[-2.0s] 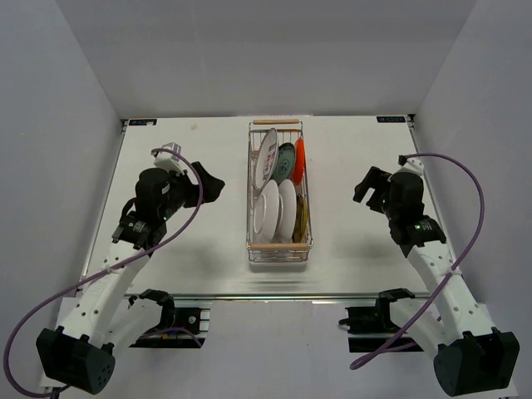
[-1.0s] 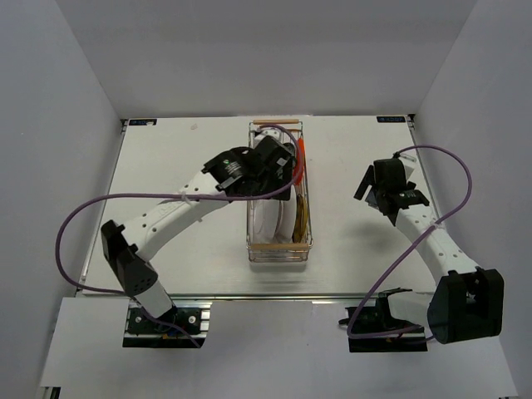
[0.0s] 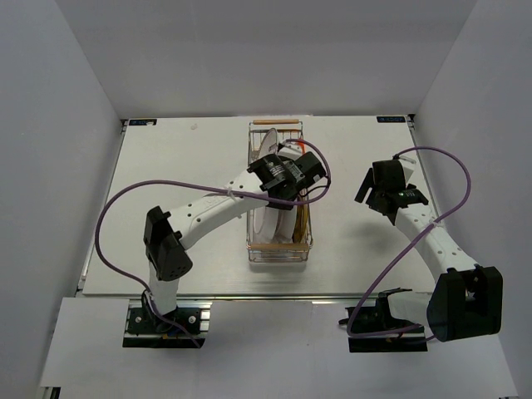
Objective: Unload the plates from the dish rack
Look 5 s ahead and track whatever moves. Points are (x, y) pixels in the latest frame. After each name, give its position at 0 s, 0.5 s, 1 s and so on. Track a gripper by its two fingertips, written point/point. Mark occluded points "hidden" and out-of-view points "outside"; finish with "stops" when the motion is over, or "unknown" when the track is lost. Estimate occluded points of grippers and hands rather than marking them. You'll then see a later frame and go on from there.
white plate with green and red rim: (266, 211) (264, 212) (269, 205) (273, 189) (256, 153) (218, 141) (193, 183) (190, 199) (194, 204) stops
white plate with red characters: (285, 211) (285, 211) (290, 211) (295, 213) stops
robot's left gripper: (266, 200)/(279, 203) (264, 198)/(271, 199) (262, 185)/(267, 186) (256, 172)/(258, 173) (233, 143)/(235, 143) (187, 133)/(189, 132) (168, 186)/(170, 185) (167, 204)/(168, 202) (166, 227)/(177, 212) (159, 204)/(177, 184) (207, 177)/(229, 168)
robot's right gripper: (365, 197)/(390, 208) (365, 198)/(391, 209) (366, 198)/(391, 209) (366, 199)/(391, 210) (366, 199)/(391, 209) (363, 199)/(388, 209) (358, 202)/(383, 212) (356, 195)/(379, 206) (354, 196)/(377, 207) (352, 194)/(376, 205) (349, 192)/(373, 201)

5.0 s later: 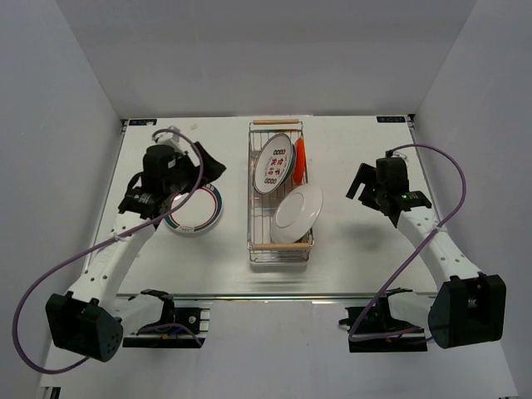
white plate with red characters: (297, 214) (297, 214) (297, 214) (296, 213) (294, 211) (289, 208) (289, 206) (291, 199) hidden hidden (217, 161)
robot's left gripper: (203, 177)/(224, 167) (263, 182)/(291, 186) (300, 191)/(329, 206) (298, 200)/(324, 217) (291, 202)/(313, 216) (294, 201)/(301, 205) (292, 196)/(297, 198) (289, 189)/(291, 190) (274, 172)/(276, 173) (219, 136)/(221, 136) (176, 141)/(178, 140)
robot's right gripper: (350, 191)/(374, 201) (347, 195)/(371, 204) (356, 200)/(380, 210) (362, 203)/(386, 215) (365, 203)/(389, 216) stops

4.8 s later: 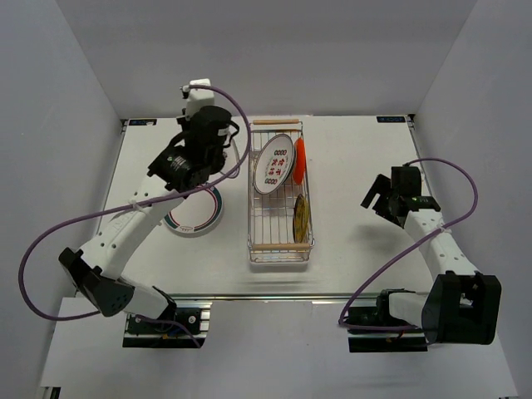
white plate with red characters: (227, 149) (204, 176) (190, 197) (193, 203) stops
robot's left gripper: (195, 128)/(197, 128) (165, 171)/(167, 170) (166, 191)/(167, 189) (164, 207)/(170, 201) (159, 227)/(178, 209) (170, 181)/(193, 164) (250, 161)/(276, 164) (271, 162)/(297, 171) (251, 162)/(279, 167) (242, 167)/(270, 171) (237, 168)/(266, 171)
robot's right gripper: (366, 204)/(390, 217) (366, 206)/(389, 219) (364, 209)/(387, 222) (365, 209)/(387, 222) (365, 209)/(387, 222) (365, 209)/(387, 222) (365, 208)/(389, 221) (365, 207)/(388, 219) (326, 185)/(349, 188) (289, 205)/(312, 201) (293, 213)/(305, 210)

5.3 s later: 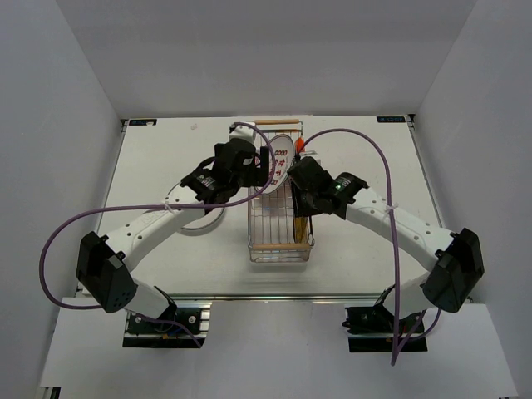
yellow patterned plate: (301, 219) (304, 218) (283, 216) (285, 223) stops
robot's left gripper: (236, 169)/(265, 172) (232, 171)/(261, 173) (232, 170)/(261, 173) (232, 170)/(261, 173) (220, 181)/(250, 183) (200, 187)/(230, 185) (195, 191)/(225, 188) (195, 192)/(225, 188) stops
robot's right gripper: (296, 210)/(307, 208) (306, 206)/(310, 205) (310, 184)/(311, 184) (307, 178)/(308, 178) (281, 200)/(297, 187) (278, 215)/(290, 195) (282, 217)/(295, 198) (283, 223)/(295, 207) (280, 222)/(294, 206) (280, 206)/(300, 191) (276, 211)/(295, 197)

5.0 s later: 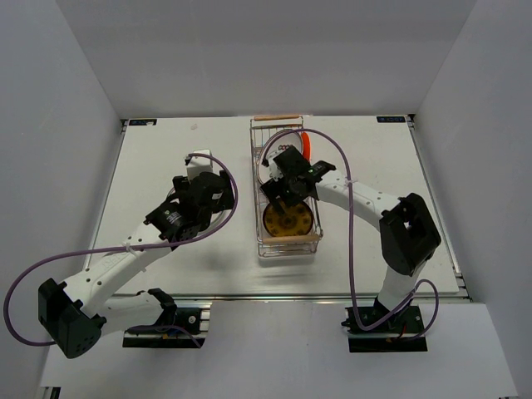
yellow patterned plate: (288, 219) (278, 220) (279, 221) (283, 221) (282, 220) (282, 219) (281, 219) (280, 218) (280, 216) (287, 208) (312, 182)
robot's left gripper: (197, 195)/(227, 192) (197, 195)/(226, 192) (196, 195)/(226, 191) (203, 205)/(232, 202) (229, 220)/(254, 218) (243, 227)/(258, 225) (246, 226)/(259, 224) (250, 224)/(259, 223) (243, 227)/(259, 224) (227, 220)/(253, 215) (207, 203)/(235, 195)
robot's right gripper: (277, 210)/(296, 196) (275, 218)/(292, 204) (281, 215)/(296, 207) (287, 219)/(306, 211) (288, 221)/(306, 214) (289, 221)/(307, 215) (295, 221)/(306, 217) (297, 218)/(304, 216) (300, 210)/(300, 210) (307, 204)/(307, 204) (328, 181)/(328, 181)

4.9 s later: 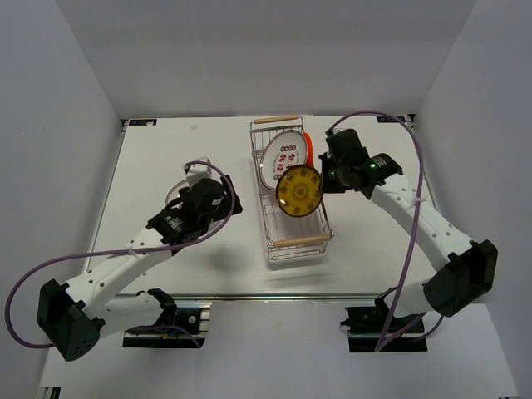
yellow patterned plate: (299, 190) (350, 157) (358, 183) (364, 205) stops
robot's left gripper: (210, 206)/(238, 199) (207, 197)/(235, 191) (229, 190)/(257, 189) (227, 188)/(255, 187) (220, 195)/(248, 193) (207, 195)/(236, 191) (199, 197)/(228, 191) (198, 198)/(227, 191) (228, 164)/(257, 164) (280, 148)/(306, 156) (293, 152)/(303, 155)
robot's right gripper: (321, 187)/(321, 187) (373, 162)/(373, 162) (387, 207)/(387, 207) (381, 218)/(381, 218) (378, 215)/(392, 234) (372, 211)/(394, 226) (327, 231)/(351, 237) (315, 238)/(339, 241) (344, 202)/(368, 213) (372, 184)/(396, 199) (376, 189)/(400, 204)

